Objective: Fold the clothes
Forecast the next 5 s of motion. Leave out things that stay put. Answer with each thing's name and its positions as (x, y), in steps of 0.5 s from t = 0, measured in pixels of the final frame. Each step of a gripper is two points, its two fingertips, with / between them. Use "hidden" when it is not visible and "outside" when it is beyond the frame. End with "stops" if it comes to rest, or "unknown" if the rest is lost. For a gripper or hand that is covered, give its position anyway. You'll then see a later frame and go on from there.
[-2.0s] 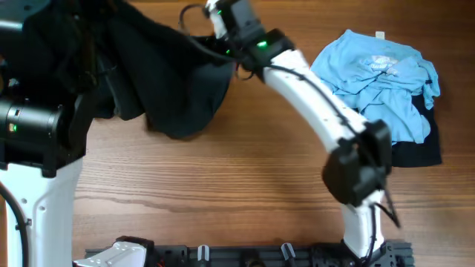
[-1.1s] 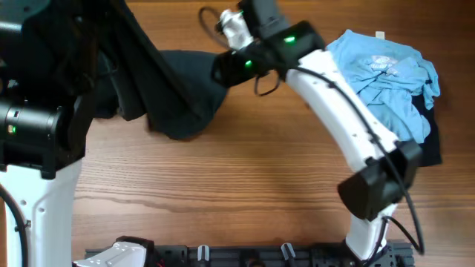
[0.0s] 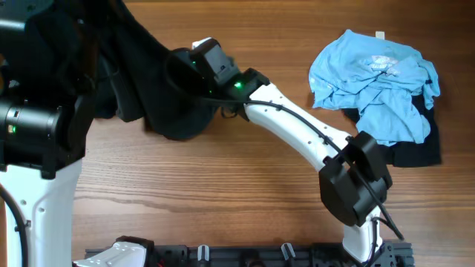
robot's right gripper: (199, 84)/(212, 78) (193, 80)/(204, 75) (190, 87)/(190, 86) (260, 48)/(260, 48) (229, 85)/(248, 81) (192, 109)/(215, 113) (182, 104)/(203, 108) (182, 111)/(187, 112) (190, 112)/(190, 112) (235, 81)/(235, 81) (200, 110)/(225, 107)

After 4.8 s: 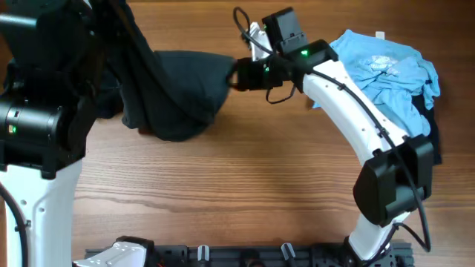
black shirt: (163, 79) (163, 79) (163, 78) (166, 73) (169, 72) (174, 71) (181, 68) (215, 73) (199, 80) (182, 87) (169, 93)
robot's right gripper: (225, 83)/(241, 81) (187, 115)/(214, 112) (186, 115)/(193, 114) (210, 106)/(213, 106) (219, 104)/(220, 104) (236, 101)/(237, 101) (247, 66)/(247, 66) (295, 51)/(295, 51) (283, 52)/(297, 46) (239, 100)/(263, 89) (223, 109)/(244, 115)

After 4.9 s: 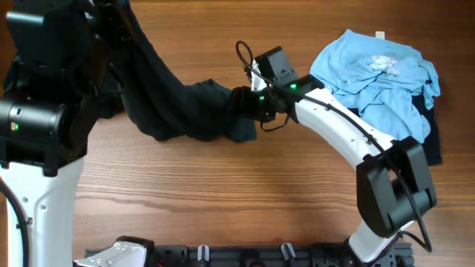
black shirt: (169, 93) (169, 93) (169, 93) (171, 88) (220, 82) (223, 102) (242, 116) (244, 100) (241, 96) (237, 97) (234, 98)
robot's left gripper: outside outside outside outside outside (107, 22)/(107, 22) (130, 11)/(130, 11) outside (137, 5)/outside (135, 76)/(176, 67) (104, 153)/(144, 125)
robot's right gripper: (225, 110)/(243, 114) (212, 118)/(233, 125) (217, 113)/(223, 114) (244, 98)/(244, 98) (313, 37)/(313, 37) (399, 73)/(399, 73) (387, 55)/(387, 55) (339, 3)/(339, 3) (316, 21)/(349, 26) (316, 64)/(351, 74) (331, 111)/(370, 124)

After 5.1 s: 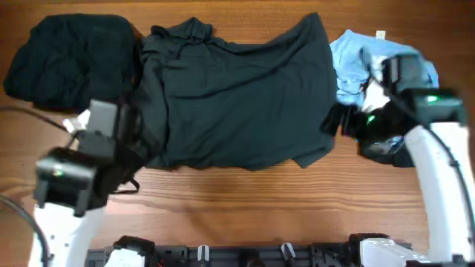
black shirt: (233, 99) (233, 99) (233, 99) (233, 97) (233, 98) (240, 105) (236, 107) (232, 112) (230, 112) (229, 112) (232, 116)
robot's left gripper: (113, 164)/(147, 138) (148, 185)/(162, 170) (153, 186)/(170, 168) (154, 165)/(169, 149) (156, 158)/(156, 158) (133, 142)/(133, 142) (113, 153)/(115, 150) (129, 176)/(145, 163) (140, 202)/(169, 176) (148, 191)/(167, 174) (153, 185)/(155, 183)
robot's right gripper: (322, 128)/(357, 142) (288, 159)/(314, 164) (289, 153)/(316, 155) (292, 151)/(314, 153) (305, 157)/(305, 157) (325, 166)/(325, 166) (332, 161)/(333, 161) (331, 153)/(332, 153) (331, 150)/(332, 150) stops

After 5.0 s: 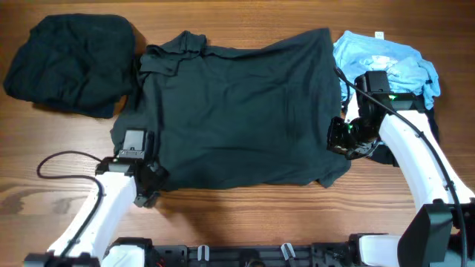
black shirt: (232, 116) (234, 110) (236, 105) (237, 104) (240, 104) (240, 107) (240, 108) (239, 104) (238, 100) stops
robot's left gripper: (153, 185)/(155, 183) (149, 142)/(149, 142) (142, 129)/(142, 129) (142, 128)/(142, 128) (142, 128)/(142, 128) (142, 128)/(142, 128) (139, 148)/(139, 148) (137, 147)/(137, 147) (148, 105)/(148, 105) (149, 104)/(153, 101) (129, 70)/(165, 57)
robot's right gripper: (329, 148)/(332, 149) (323, 159)/(330, 162) (306, 180)/(331, 194) (304, 170)/(320, 179) (296, 171)/(321, 185) (309, 176)/(310, 176) (326, 178)/(327, 178) (330, 162)/(331, 162) (330, 131)/(330, 132) (319, 116)/(328, 119) (316, 66)/(349, 72)

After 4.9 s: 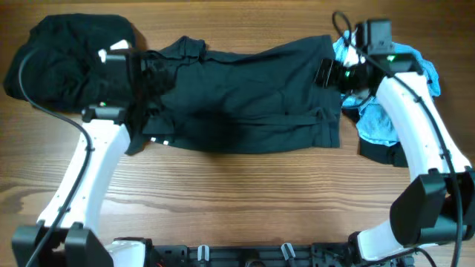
black shirt: (236, 99) (236, 99) (236, 99) (236, 99) (236, 99) (236, 98) (236, 97) (233, 96) (229, 99) (225, 107) (223, 113)
robot's left gripper: (130, 88)/(163, 73) (136, 31)/(174, 25) (174, 48)/(206, 54) (174, 50)/(201, 55) (182, 56)/(182, 56) (182, 57)/(182, 57) (182, 57)/(182, 57) (179, 46)/(179, 46) (167, 61)/(167, 61) (163, 88)/(169, 88) (144, 72)/(163, 71)
robot's right gripper: (315, 80)/(346, 89) (315, 42)/(349, 43) (303, 40)/(334, 39) (298, 44)/(328, 43) (300, 37)/(328, 35) (296, 48)/(322, 47) (314, 45)/(315, 45) (318, 46)/(318, 46) (327, 74)/(327, 74) (321, 101)/(329, 103) (323, 89)/(353, 98)

